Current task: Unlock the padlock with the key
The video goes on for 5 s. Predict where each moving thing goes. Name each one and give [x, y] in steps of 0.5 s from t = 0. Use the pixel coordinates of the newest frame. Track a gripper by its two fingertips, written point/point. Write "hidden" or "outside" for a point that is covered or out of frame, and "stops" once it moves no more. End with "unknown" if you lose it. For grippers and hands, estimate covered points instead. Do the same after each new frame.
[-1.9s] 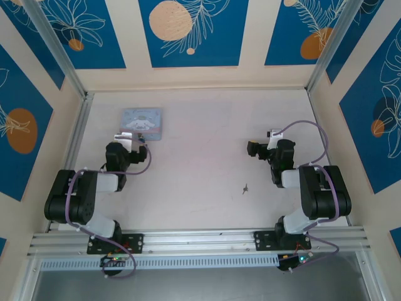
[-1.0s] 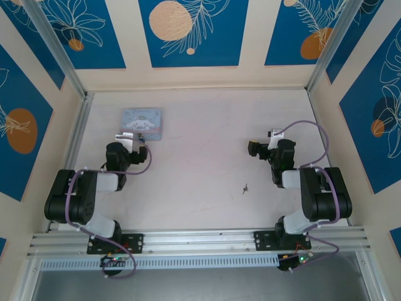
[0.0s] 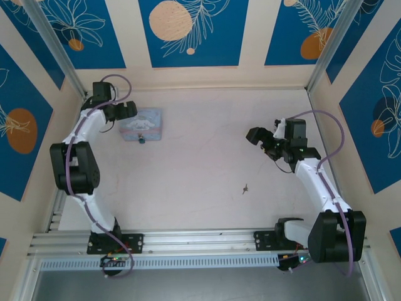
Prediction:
blue tin box: [142, 124] [146, 125] [169, 130] [195, 135] [195, 134] [195, 134] [193, 135] [194, 139] [197, 143] stops
small blue padlock: [142, 140] [146, 141] [169, 146] [198, 150] [198, 150] [198, 150] [195, 150] [192, 156] [197, 161] stops
robot's left gripper: [112, 116]/[132, 111] [123, 122]/[140, 117] [152, 129]/[168, 125] [174, 137]/[191, 135] [169, 132]/[188, 129] [171, 129]/[189, 124] [172, 131]/[190, 125] [174, 135]/[192, 130] [177, 145]/[195, 140] [166, 137]/[185, 132] [163, 144]/[183, 139]
robot's right gripper: [248, 135]/[262, 146] [241, 133]/[251, 144] [241, 136]/[253, 147] [233, 148]/[248, 158] [221, 128]/[235, 138] [209, 124]/[221, 134] [203, 123]/[214, 134] [203, 135]/[214, 146] [208, 138]/[221, 152] [230, 153]/[245, 163] [244, 184]/[252, 189]

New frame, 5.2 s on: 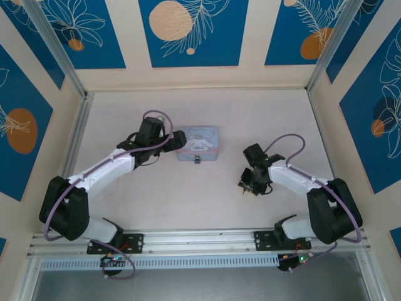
small metal keys on a ring: [245, 189] [242, 187] [242, 187] [242, 187] [242, 187] [243, 188] [243, 189] [244, 189] [236, 178] [227, 180] [227, 190]
robot's left gripper: [163, 144]/[183, 139] [164, 144]/[183, 139] [164, 144]/[184, 139] [166, 143]/[185, 138] [167, 143]/[186, 138] [168, 144]/[186, 139] [168, 144]/[186, 139] [168, 144]/[187, 139] [173, 143]/[191, 138] [180, 146]/[197, 141] [179, 147]/[196, 141]
robot's right gripper: [243, 186]/[250, 190] [231, 179]/[237, 182] [241, 181]/[251, 187] [242, 182]/[250, 188] [241, 184]/[247, 190] [241, 185]/[247, 190] [243, 187]/[247, 190] [245, 187]/[245, 187] [238, 178]/[238, 178] [227, 172]/[227, 172] [226, 182]/[237, 189]

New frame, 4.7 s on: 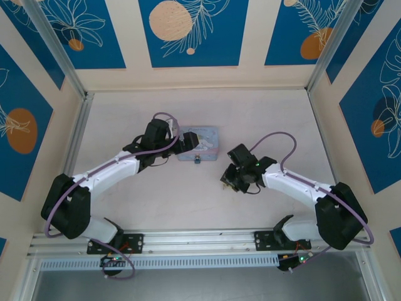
robot's right gripper: [225, 180]/[229, 184] [227, 184]/[238, 189] [225, 191]/[237, 192] [227, 194]/[241, 194] [226, 192]/[239, 192] [226, 185]/[238, 186] [225, 181]/[234, 183] [222, 184]/[230, 187] [225, 183]/[232, 187] [224, 179]/[231, 184] [223, 176]/[231, 183]

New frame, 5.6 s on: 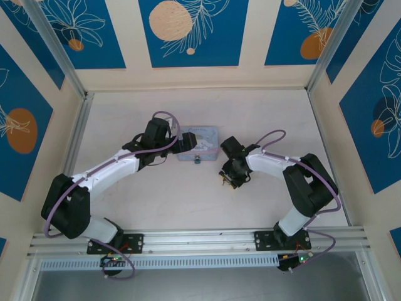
small metal keys on a ring: [224, 181] [224, 182] [225, 184] [225, 186] [225, 186] [225, 187] [223, 188] [221, 184] [220, 177] [219, 171] [221, 165]
robot's left gripper: [176, 145]/[194, 140] [176, 145]/[194, 140] [176, 145]/[194, 140] [176, 145]/[194, 140] [175, 145]/[193, 140] [174, 145]/[193, 140] [174, 144]/[193, 139] [174, 144]/[193, 139] [175, 144]/[193, 139] [180, 144]/[197, 138] [191, 153]/[203, 141]
robot's right gripper: [225, 177]/[231, 183] [227, 178]/[230, 181] [227, 178]/[230, 179] [223, 175]/[233, 178] [224, 181]/[232, 185] [225, 183]/[231, 186] [224, 185]/[225, 185] [222, 182]/[223, 182] [227, 182]/[228, 182] [221, 165]/[222, 165] [223, 161]/[224, 161]

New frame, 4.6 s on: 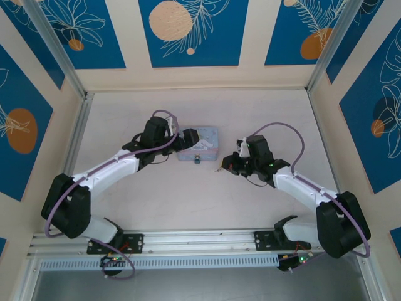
small metal keys on a ring: [219, 169] [221, 164] [221, 157] [217, 155] [214, 152] [211, 145] [207, 137] [204, 129] [201, 126] [198, 125] [196, 123]
robot's left gripper: [181, 144]/[197, 137] [193, 153]/[204, 140] [204, 156]/[209, 145] [210, 158]/[213, 151] [212, 153]/[213, 152] [208, 147]/[208, 147] [207, 133]/[207, 133] [202, 126]/[202, 126] [196, 120]/[196, 120] [194, 118]/[194, 118] [193, 118]/[193, 118]
robot's right gripper: [221, 164]/[222, 164] [224, 159]/[225, 160] [224, 154]/[224, 155] [218, 151]/[219, 151] [217, 151]/[217, 151] [226, 152]/[230, 162] [226, 141]/[229, 145] [214, 132]/[216, 136] [204, 124]/[204, 127] [198, 125]/[198, 128] [197, 122]/[196, 125]

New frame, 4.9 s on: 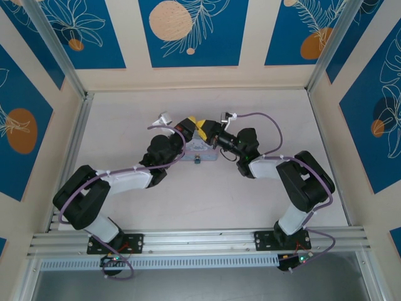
small metal keys on a ring: [197, 123] [195, 123] [194, 123] [196, 124] [201, 127] [204, 139] [200, 144] [206, 143] [208, 141] stops
robot's left gripper: [193, 118]/[193, 118] [192, 118]/[192, 118] [191, 117]/[191, 117] [190, 122]/[194, 118] [183, 114]/[193, 107] [193, 129]/[198, 126] [198, 134]/[203, 130] [198, 134]/[202, 131] [200, 136]/[204, 133] [203, 136]/[206, 133] [206, 136]/[207, 135]
robot's right gripper: [197, 123]/[197, 126] [196, 123]/[196, 125] [196, 123]/[196, 124] [197, 125]/[197, 125] [205, 127]/[205, 127] [208, 137]/[208, 137] [203, 142]/[203, 142] [211, 141]/[211, 141] [214, 140]/[214, 141] [211, 138]/[212, 138] [211, 138]/[211, 138]

